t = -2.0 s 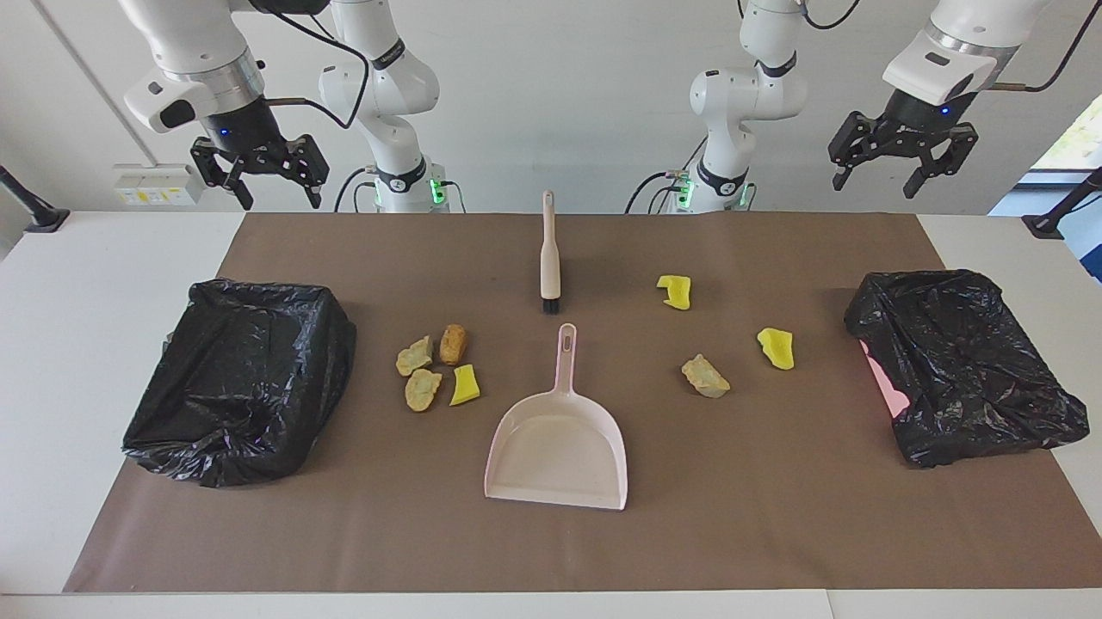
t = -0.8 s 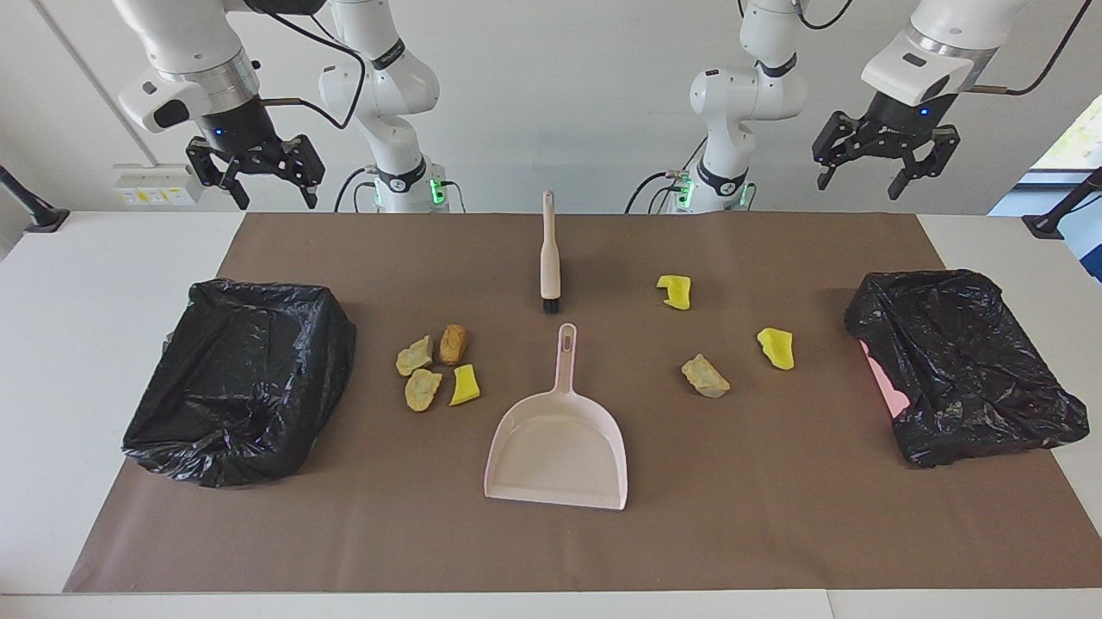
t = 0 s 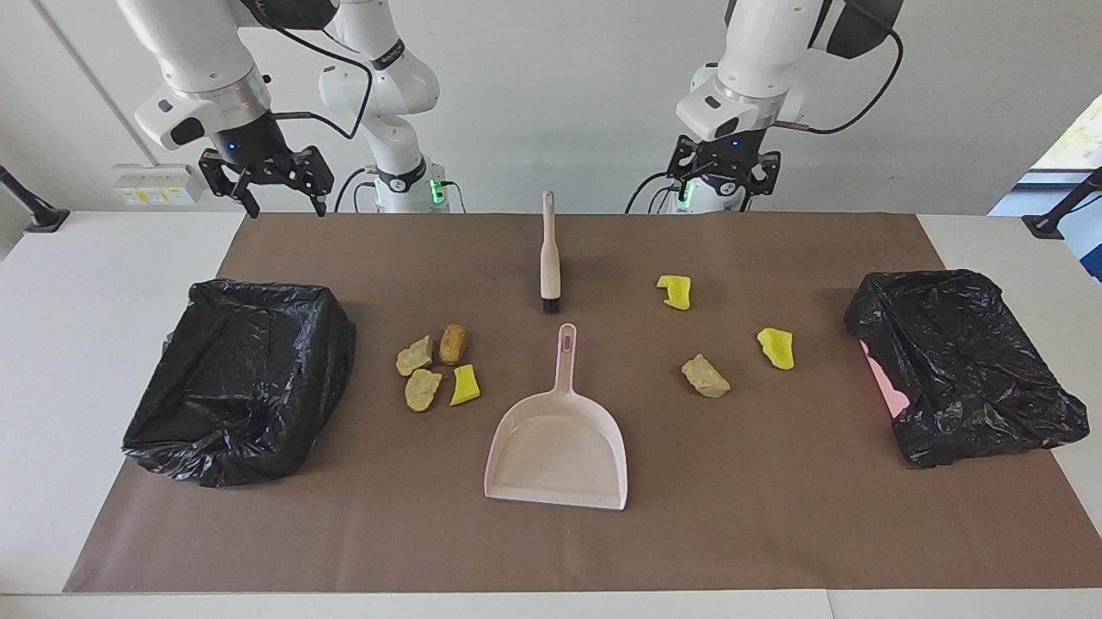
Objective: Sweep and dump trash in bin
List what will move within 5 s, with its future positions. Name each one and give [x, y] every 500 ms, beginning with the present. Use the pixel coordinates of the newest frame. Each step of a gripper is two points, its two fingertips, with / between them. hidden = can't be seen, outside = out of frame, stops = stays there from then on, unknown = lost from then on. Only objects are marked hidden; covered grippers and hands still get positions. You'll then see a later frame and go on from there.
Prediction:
pink dustpan: [558, 440] [558, 440] [558, 440] [558, 440] [558, 440] [558, 440] [558, 440] [558, 440] [566, 430] [558, 370] [555, 332]
hand brush with beige handle: [549, 258] [549, 258] [549, 258] [549, 258] [549, 258] [549, 258] [550, 258] [572, 257] [647, 269] [741, 291] [801, 312]
robot's left gripper: [688, 197]/[745, 207] [618, 203]/[669, 212] [570, 200]/[616, 209] [533, 214]/[574, 222] [531, 219]/[569, 226] [533, 218]/[561, 223] [543, 218]/[554, 220] [572, 205]/[584, 206] [630, 226]/[643, 224] [712, 253]/[724, 248] [767, 274]/[779, 269]
robot's right gripper: [257, 214]/[320, 213] [283, 269]/[342, 269] [361, 341]/[415, 339] [427, 363]/[480, 366] [511, 373]/[561, 378] [546, 373]/[595, 376] [543, 364]/[591, 368] [556, 366]/[576, 368] [542, 354]/[559, 352] [487, 307]/[502, 297] [480, 298]/[488, 285]

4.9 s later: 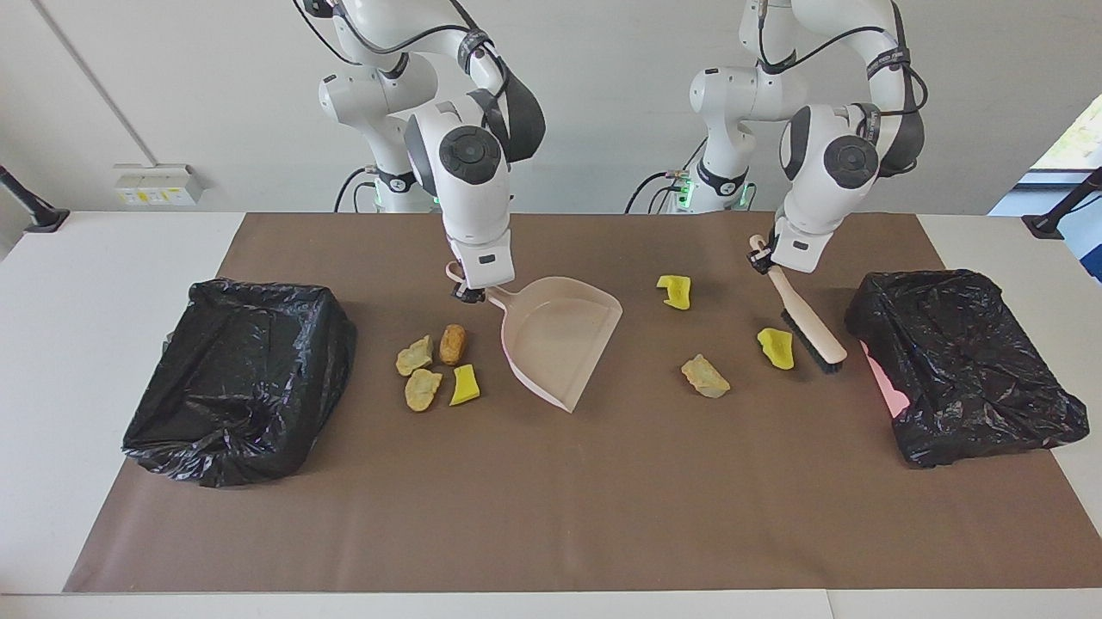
pink dustpan: [553, 334] [573, 318] [582, 320] [582, 320] [579, 321] [577, 322] [573, 318] stops
hand brush with beige handle: [801, 309] [801, 330] [759, 338] [700, 329] [651, 314] [631, 299] [651, 281] [682, 272] [688, 273] [694, 273] [661, 288]
notched yellow scrap: [675, 291] [675, 291] [675, 291] [675, 291] [675, 291] [675, 291] [675, 291] [675, 291] [674, 291] [673, 292] [645, 310]
rounded yellow scrap: [777, 347] [775, 349] [738, 356] [677, 342] [630, 324] [608, 313] [600, 303] [591, 294] stops
large tan chunk: [704, 375] [704, 375] [704, 375] [669, 367] [613, 346] [589, 335] [585, 327] stops
robot's left gripper: [763, 272]/[775, 266] [765, 292]/[777, 288] [735, 294]/[747, 292] [698, 287]/[711, 288] [656, 272]/[668, 275] [633, 257]/[646, 260] [638, 237]/[651, 236] [646, 233]/[657, 227] [658, 230]/[667, 224] [655, 242]/[665, 235] [634, 258]/[644, 254]
robot's right gripper: [479, 298]/[488, 285] [503, 301]/[508, 288] [515, 297]/[520, 284] [518, 296]/[524, 283] [514, 293]/[521, 281] [513, 292]/[520, 281] [509, 295]/[515, 283] [502, 304]/[504, 290] stops

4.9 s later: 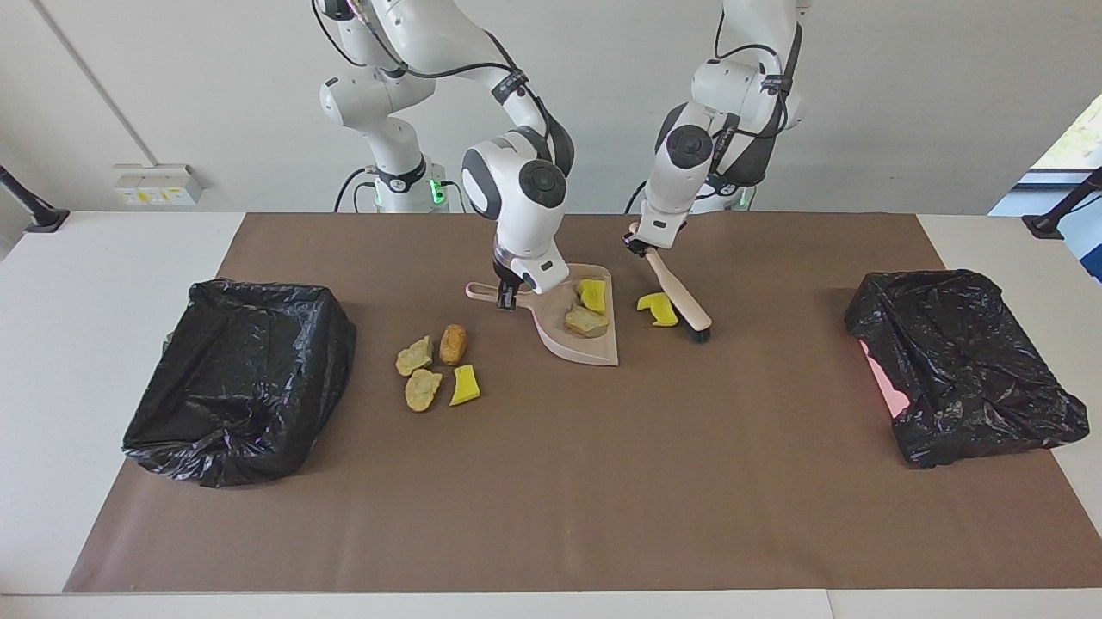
pink dustpan: [568, 313] [568, 313] [568, 313] [568, 313] [542, 302] [469, 282] [320, 305] [213, 325] [185, 328] [175, 325] [165, 311]
hand brush with beige handle: [673, 287] [629, 289] [593, 276] [620, 275] [623, 270] [598, 246] [588, 239] stops
notched yellow scrap: [658, 308] [612, 316] [578, 301] [590, 304] [566, 296] [495, 277] [349, 303] [249, 324] [249, 325] [275, 320] [274, 325]
rounded yellow scrap: [592, 294] [589, 292] [567, 291] [575, 291] [553, 279] [484, 260] [345, 284] [247, 303] [232, 303] [247, 308] [248, 316]
large tan chunk: [585, 320] [585, 321] [559, 318] [561, 318] [536, 307] [458, 287] [306, 306] [203, 325] [204, 332] [241, 336] [250, 348]
robot's left gripper: [641, 254]/[651, 249] [611, 255]/[622, 254] [578, 238]/[590, 238] [605, 232]/[617, 231] [609, 227]/[621, 226] [587, 210]/[599, 209] [570, 198]/[581, 197] [571, 202]/[582, 201] [562, 206]/[590, 205] [588, 220]/[634, 222] [675, 231]/[732, 237]
robot's right gripper: [502, 307]/[504, 294] [502, 307]/[504, 294] [502, 307]/[504, 294] [502, 307]/[504, 294] [477, 290]/[480, 276] [395, 260]/[402, 246] [232, 255]/[245, 242] [102, 291]/[117, 278] [74, 308]/[82, 291] [74, 318]/[75, 300] [42, 291]/[43, 272]

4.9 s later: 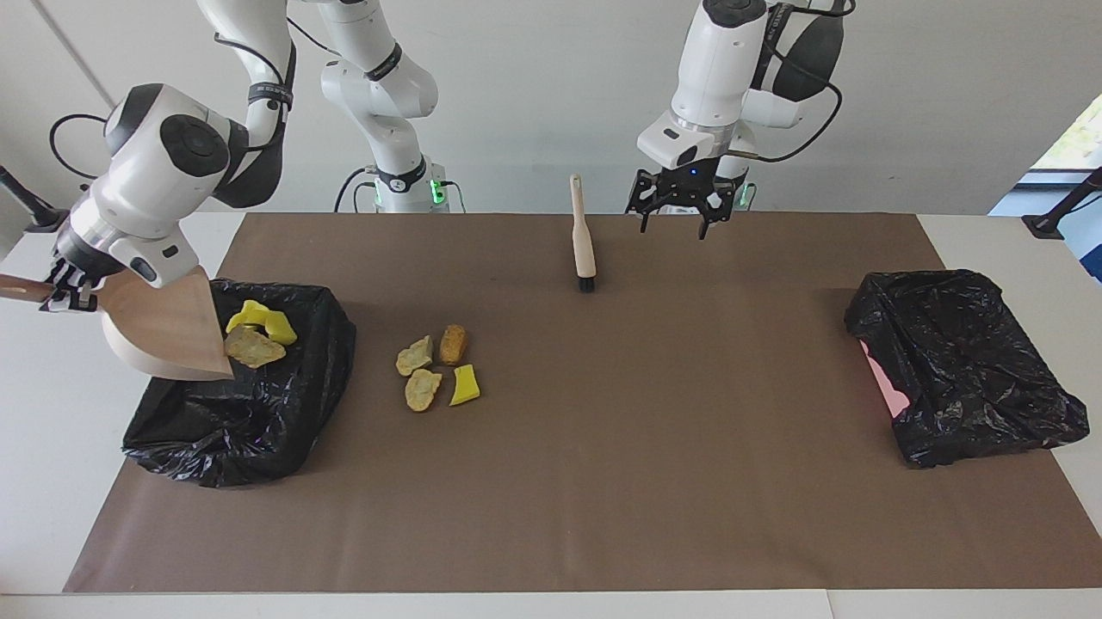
pink dustpan: [155, 322] [191, 285] [260, 284] [387, 331] [505, 369] [580, 406] [592, 428] [592, 438] stops
robot's left gripper: [648, 230]/[702, 236] [770, 215]/[835, 222] [819, 199]/[884, 208] [827, 196]/[893, 205] [826, 197]/[892, 206] [827, 197]/[892, 206] [826, 197]/[892, 206] [826, 197]/[892, 206] [826, 197]/[892, 206] [838, 201]/[903, 208] [819, 204]/[885, 212]
robot's right gripper: [47, 306]/[47, 287] [33, 229]/[37, 210] [189, 232]/[200, 219] [327, 273]/[343, 265] [472, 292]/[489, 290] [575, 330]/[592, 330] [588, 361]/[605, 362] [584, 364]/[605, 365] [563, 340]/[612, 339] [553, 263]/[600, 260] [561, 212]/[601, 204]

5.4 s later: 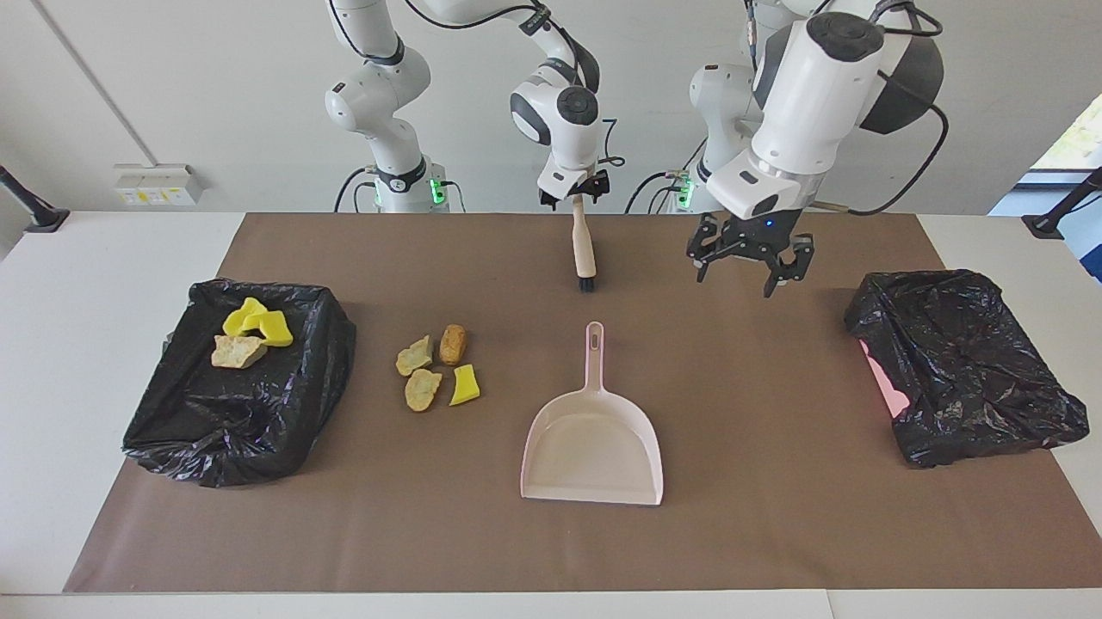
pink dustpan: [592, 438] [592, 438] [592, 438] [589, 440] [586, 443] [593, 437] [593, 403] [581, 357] [584, 339] stops
hand brush with beige handle: [584, 237] [584, 237] [575, 239] [537, 252] [460, 297] [403, 359] [415, 380] [434, 365] [402, 355] [427, 347] [470, 342]
jagged tan chunk: [413, 356] [413, 356] [413, 356] [413, 356] [413, 356] [414, 355] [418, 353] [422, 351] [422, 351] [449, 348] [489, 342]
brown nugget: [453, 344] [453, 344] [453, 344] [453, 344] [453, 344] [453, 344] [454, 342] [456, 339] [456, 339] [478, 335] [511, 328]
oval tan chunk: [422, 389] [422, 389] [422, 389] [422, 389] [422, 389] [422, 389] [439, 383] [468, 373] [467, 373] [478, 374] [498, 374]
yellow wedge scrap: [465, 385] [465, 385] [465, 385] [465, 385] [465, 385] [465, 385] [474, 382] [491, 375] [492, 375] [502, 378] [520, 380]
robot's left gripper: [706, 277]/[768, 290] [605, 349]/[659, 358] [578, 362]/[627, 370] [574, 369]/[616, 375] [588, 378]/[605, 381] [622, 374]/[637, 381] [637, 354]/[647, 367] [642, 328]/[646, 341] [642, 316]/[646, 330] stops
robot's right gripper: [555, 208]/[593, 201] [562, 206]/[586, 201] [565, 206]/[576, 204] [528, 208]/[539, 207] [453, 251]/[466, 250] [390, 314]/[403, 314] [410, 331]/[423, 331] [441, 307]/[454, 307] [400, 302]/[413, 303] [405, 297]/[418, 297] [465, 295]/[478, 294]

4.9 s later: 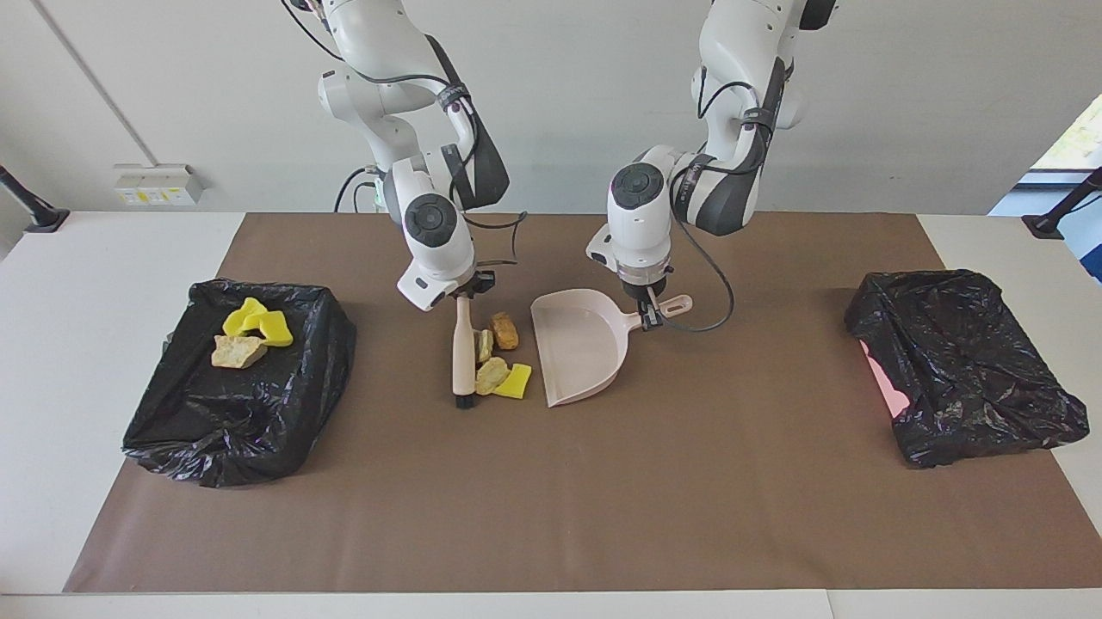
pink dustpan: [585, 342] [587, 344] [597, 351] [618, 355] [699, 357] [840, 337] [986, 312] [1030, 301] [1049, 293] [1061, 285] [1066, 280]
hand brush with beige handle: [463, 344] [517, 329] [542, 310] [519, 275] [541, 256] [548, 256] stops
jagged tan chunk: [482, 344] [536, 332] [572, 340] [594, 343] [671, 341] [807, 320] [947, 299] [988, 289] [963, 299] [932, 313] [932, 313]
brown nugget: [504, 330] [550, 315] [593, 325] [617, 328] [696, 329] [825, 306] [955, 281] [1006, 268] [984, 279] [956, 296] [964, 299]
oval tan chunk: [491, 375] [543, 366] [569, 371] [589, 377] [672, 377] [819, 358] [985, 333] [1021, 321] [944, 334] [914, 328] [914, 328]
yellow wedge scrap: [513, 382] [566, 372] [592, 380] [612, 386] [698, 390] [854, 371] [1022, 338] [1063, 318] [1048, 316] [1022, 329] [997, 347]
robot's left gripper: [644, 316]/[648, 329] [646, 318]/[650, 331] [652, 323]/[657, 336] [672, 331]/[676, 345] [764, 337]/[770, 351] [907, 305]/[920, 319] [1032, 268]/[1051, 278] outside outside outside outside
robot's right gripper: [457, 296]/[470, 295] [515, 282]/[527, 280] [537, 260]/[549, 258] [506, 221]/[519, 222] [540, 212]/[551, 213] [544, 219]/[555, 220] [545, 221]/[556, 221] [545, 223]/[556, 223] [540, 226]/[560, 226] [525, 241]/[567, 240] [466, 267]/[515, 267]

